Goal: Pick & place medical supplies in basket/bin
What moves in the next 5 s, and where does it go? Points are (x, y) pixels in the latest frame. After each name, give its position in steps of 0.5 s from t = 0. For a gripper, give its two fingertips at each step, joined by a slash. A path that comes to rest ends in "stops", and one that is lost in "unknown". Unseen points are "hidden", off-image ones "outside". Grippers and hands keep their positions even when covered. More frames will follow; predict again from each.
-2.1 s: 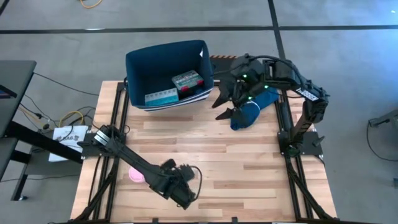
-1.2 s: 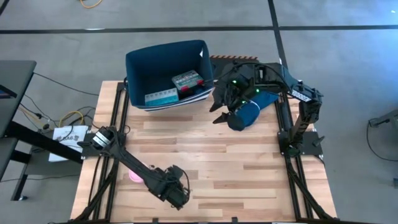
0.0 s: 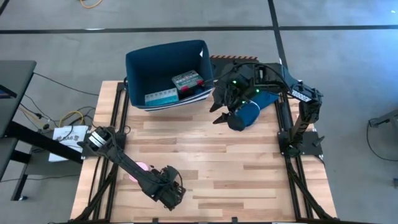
clear jar with pink lid: (138, 173) (139, 172) (142, 171) (158, 168) (187, 163) (160, 127) (170, 83) (153, 95) (149, 99) stops
robot's left gripper: (171, 182)/(175, 185) (174, 187)/(174, 188) (186, 184)/(186, 184) (182, 163)/(182, 163) (173, 149)/(173, 149) (165, 102)/(165, 102) (147, 46)/(147, 46) (165, 65)/(166, 67) (148, 58)/(153, 63) (134, 96)/(136, 100) (156, 129)/(157, 135)
robot's right gripper: (213, 123)/(210, 113) (213, 123)/(210, 113) (213, 123)/(210, 113) (213, 124)/(210, 113) (216, 125)/(213, 115) (218, 125)/(215, 115) (219, 120)/(217, 110) (219, 120)/(217, 110) (230, 103)/(230, 92) (264, 123)/(256, 113) (269, 126)/(265, 116)

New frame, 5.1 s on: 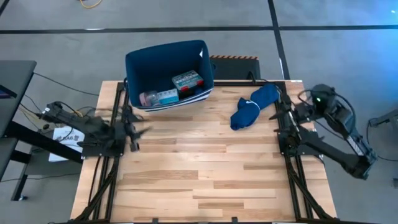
robot's left gripper: (153, 122)/(154, 128) (145, 118)/(146, 123) (148, 114)/(149, 119) (151, 112)/(153, 115) (156, 120)/(157, 124) stops
robot's right gripper: (272, 129)/(267, 119) (268, 112)/(269, 103) (260, 111)/(260, 103) (254, 123)/(253, 114) (250, 132)/(248, 124) stops

